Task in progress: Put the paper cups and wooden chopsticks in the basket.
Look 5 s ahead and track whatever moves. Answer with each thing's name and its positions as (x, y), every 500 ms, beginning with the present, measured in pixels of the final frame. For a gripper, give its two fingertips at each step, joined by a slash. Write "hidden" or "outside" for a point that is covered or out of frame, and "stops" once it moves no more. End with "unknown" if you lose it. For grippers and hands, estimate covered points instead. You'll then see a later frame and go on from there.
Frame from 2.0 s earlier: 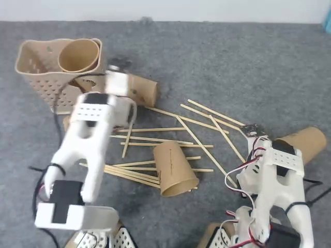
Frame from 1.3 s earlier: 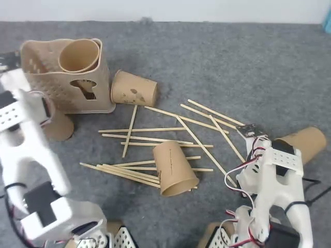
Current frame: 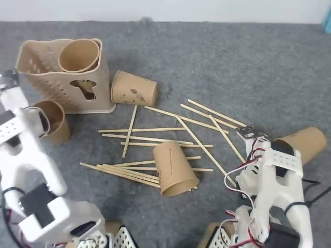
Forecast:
brown paper cup: (51, 122) (16, 112) (9, 66) (52, 40) (74, 42) (74, 45) (70, 47) stops
left gripper: (35, 123)/(38, 120) (6, 120)/(8, 118) (0, 82)/(0, 80) (37, 43)/(40, 41) (57, 40)/(62, 37) (46, 59)/(57, 52) (23, 102)/(40, 88) (23, 92)/(36, 82) (41, 78)/(52, 73) (52, 70)/(63, 66) (47, 63)/(57, 57)

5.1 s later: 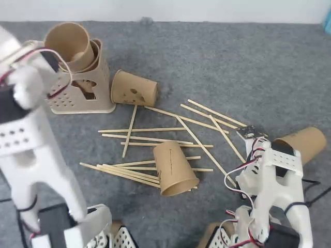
brown paper cup: (69, 47) (69, 47) (69, 47) (69, 47) (69, 47) (74, 43) (69, 42) (66, 39) (63, 33) (65, 32) (69, 35)
brown paper cup with leaf print: (134, 89) (134, 89) (134, 89) (134, 89) (134, 89) (134, 89) (135, 87) (137, 84) (141, 80) stops
beige plastic basket: (66, 76) (66, 76) (66, 76) (66, 76) (66, 76) (66, 76) (64, 74) (63, 72) stops
nested brown paper cups: (81, 63) (81, 63) (81, 63) (81, 63) (81, 63) (81, 63) (79, 59) (77, 56) (77, 52) (77, 55) (77, 56)
left gripper: (46, 61)/(55, 55) (46, 44)/(56, 35) (25, 36)/(39, 27) (47, 39)/(60, 28) (55, 46)/(63, 41) (57, 42)/(61, 40) (55, 43)/(59, 40) (53, 41)/(57, 38) (50, 35)/(54, 33) (52, 33)/(56, 30) (39, 28)/(51, 20)

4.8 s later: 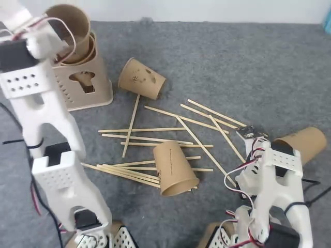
brown paper cup: (67, 34) (71, 38) (71, 38) (66, 38) (60, 37) (67, 38) (70, 37) (72, 36) (72, 39) stops
left gripper: (54, 34)/(58, 32) (16, 18)/(39, 3) (37, 13)/(55, 2) (52, 30)/(68, 23) (52, 31)/(66, 24) (61, 34)/(76, 28) (65, 32)/(79, 26) (69, 30)/(82, 25) (71, 37)/(83, 32) (59, 29)/(73, 22) (53, 23)/(69, 15)

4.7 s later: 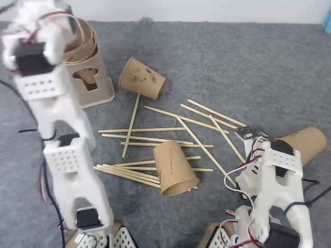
brown paper cup: (71, 39) (71, 40) (72, 41) (72, 43) (75, 48) stops
brown paper cup with leaf print: (141, 80) (141, 80) (141, 80) (141, 80) (141, 80) (141, 79) (142, 78) (142, 79) (143, 81) (143, 87) (136, 85)
left gripper: (52, 21)/(67, 12) (55, 25)/(69, 17) (58, 28)/(72, 22) (61, 29)/(75, 23) (73, 27)/(92, 21) (112, 57)/(132, 56) (119, 69)/(145, 63) (117, 65)/(144, 60) (118, 64)/(143, 58) (132, 72)/(147, 71) (132, 82)/(144, 81)

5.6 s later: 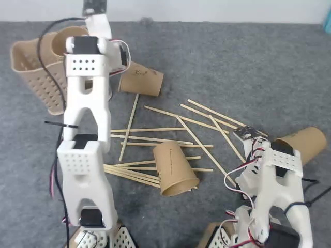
brown paper cup with leaf print: (141, 79) (154, 78) (167, 76) (178, 74) (183, 74) (181, 74) (172, 66) (121, 26) (34, 6) (54, 13) (63, 26)
left gripper: (114, 72)/(124, 68) (132, 72)/(140, 70) (151, 72)/(156, 71) (169, 68)/(174, 68) (168, 64)/(177, 64) (166, 68)/(172, 68) (156, 63)/(160, 63) (104, 27)/(108, 26) (20, 9)/(24, 6) (39, 14)/(44, 11) (39, 15)/(51, 8)

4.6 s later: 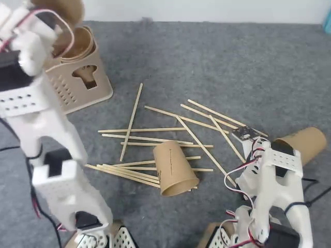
brown paper cup with leaf print: (58, 14) (64, 28) (70, 42) (71, 45) stops
brown paper cup: (174, 169) (174, 169) (174, 169) (174, 169) (174, 169) (174, 169) (175, 173) (178, 195) (181, 217) (172, 230) (167, 225)
left gripper: (43, 16)/(48, 12) (38, 15)/(52, 7) (32, 14)/(56, 1) (22, 52)/(43, 40) (20, 104)/(36, 94) (41, 134)/(53, 126) (56, 152)/(64, 144) (56, 151)/(65, 143) (57, 151)/(66, 142) (56, 150)/(65, 141) (34, 150)/(43, 141)
right gripper: (242, 186)/(248, 182) (242, 186)/(248, 182) (242, 186)/(248, 182) (237, 183)/(243, 179) (230, 174)/(237, 170) (208, 180)/(214, 173) (188, 193)/(193, 183) (188, 204)/(191, 196) (187, 214)/(189, 208) (183, 225)/(184, 220) (179, 215)/(180, 210)

